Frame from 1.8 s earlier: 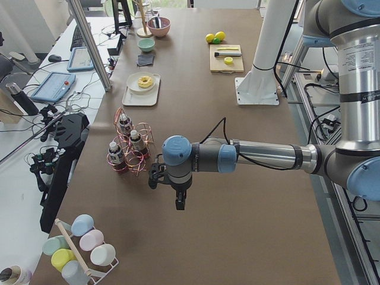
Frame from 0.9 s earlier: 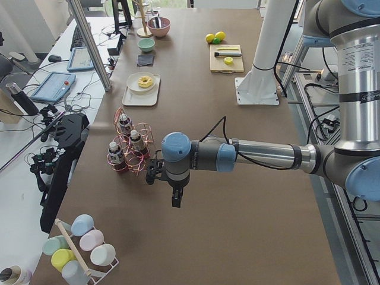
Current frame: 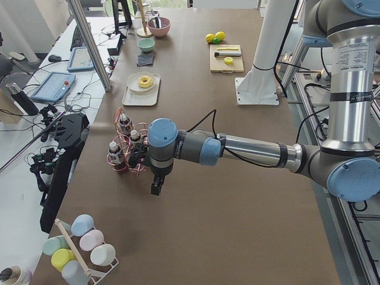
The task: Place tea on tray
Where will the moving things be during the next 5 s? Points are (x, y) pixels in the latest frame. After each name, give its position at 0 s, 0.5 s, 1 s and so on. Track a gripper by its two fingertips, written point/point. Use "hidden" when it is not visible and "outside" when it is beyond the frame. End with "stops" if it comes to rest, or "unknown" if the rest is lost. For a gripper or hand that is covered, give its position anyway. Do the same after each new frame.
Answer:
robot's left gripper: (158, 192)/(165, 172) (147, 188)/(157, 169) (138, 167)/(150, 151) (137, 147)/(146, 132) (136, 146)/(142, 129) (134, 143)/(140, 127) (135, 138)/(141, 124) (132, 136)/(139, 124) (131, 137)/(138, 127) (131, 137)/(137, 128) (130, 137)/(135, 129)
robot's right gripper: (190, 7)/(190, 2) (183, 5)/outside (175, 13)/(171, 6) (172, 26)/(168, 20) (172, 30)/(168, 25) stops

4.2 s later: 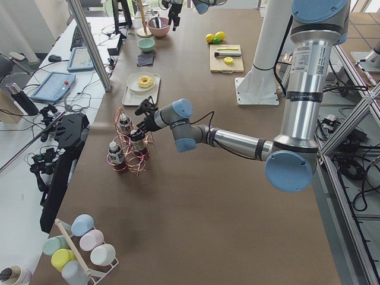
tea bottle with white cap: (139, 145) (139, 145) (139, 145) (138, 144) (137, 140) (136, 134) (140, 124) (153, 106) (166, 89) (175, 84) (183, 80)
robot's left gripper: (131, 137)/(137, 127) (130, 136)/(136, 128) (130, 137)/(135, 130) (130, 136)/(133, 131) (128, 132)/(131, 127) (126, 125)/(129, 120) (127, 114)/(130, 108) (139, 97)/(143, 92) (155, 76)/(159, 72) (175, 65)/(178, 61) (184, 64)/(187, 61)

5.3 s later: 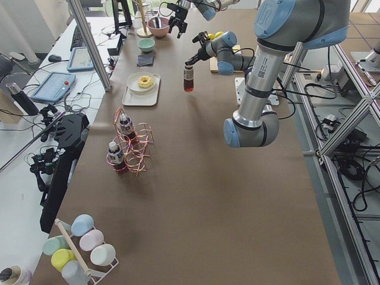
robot's left gripper: (186, 65)/(188, 63) (186, 68)/(188, 65) (186, 68)/(189, 65) (184, 65)/(191, 58) (174, 73)/(183, 65) (165, 103)/(174, 91) (166, 128)/(174, 114) stops
robot's right gripper: (176, 37)/(167, 32) (176, 37)/(168, 33) (176, 37)/(168, 33) (176, 38)/(167, 33) (177, 42)/(168, 38) (185, 53)/(176, 49) (191, 60)/(183, 55) (189, 66)/(181, 59) (189, 67)/(182, 61) (188, 68)/(181, 63) (185, 66)/(182, 64)

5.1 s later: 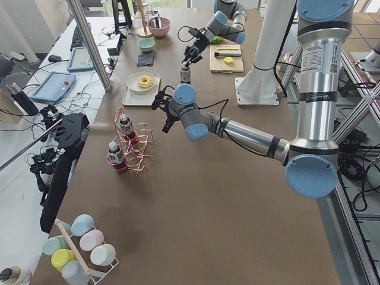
tea bottle with white cap: (185, 78) (171, 75) (158, 78) (147, 85) (141, 88) stops
robot's left gripper: (166, 130)/(174, 115) (166, 133)/(173, 118) (158, 151)/(165, 135) (154, 158)/(163, 141) (154, 158)/(162, 141) (154, 158)/(162, 141) (156, 163)/(163, 145) (162, 177)/(168, 158) (174, 195)/(177, 174) (179, 202)/(180, 181) (182, 209)/(182, 188)
robot's right gripper: (183, 64)/(180, 62) (168, 57)/(166, 54) (150, 63)/(148, 60) (136, 72)/(135, 69) (133, 75)/(132, 72) (133, 75)/(131, 69) (137, 65)/(135, 59) (153, 41)/(154, 36) (174, 21)/(173, 16) (189, 8)/(186, 2) (194, 2)/outside

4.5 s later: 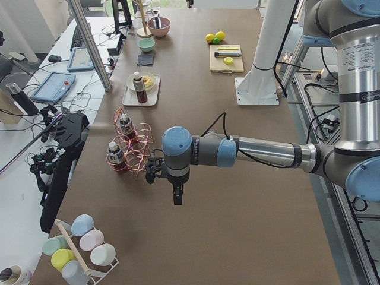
robot's left gripper: (178, 201)/(180, 180) (182, 209)/(181, 188) (184, 211)/(183, 191) (187, 215)/(186, 194) stops
robot's right gripper: (189, 9)/(185, 3) (194, 2)/outside (194, 4)/outside stops

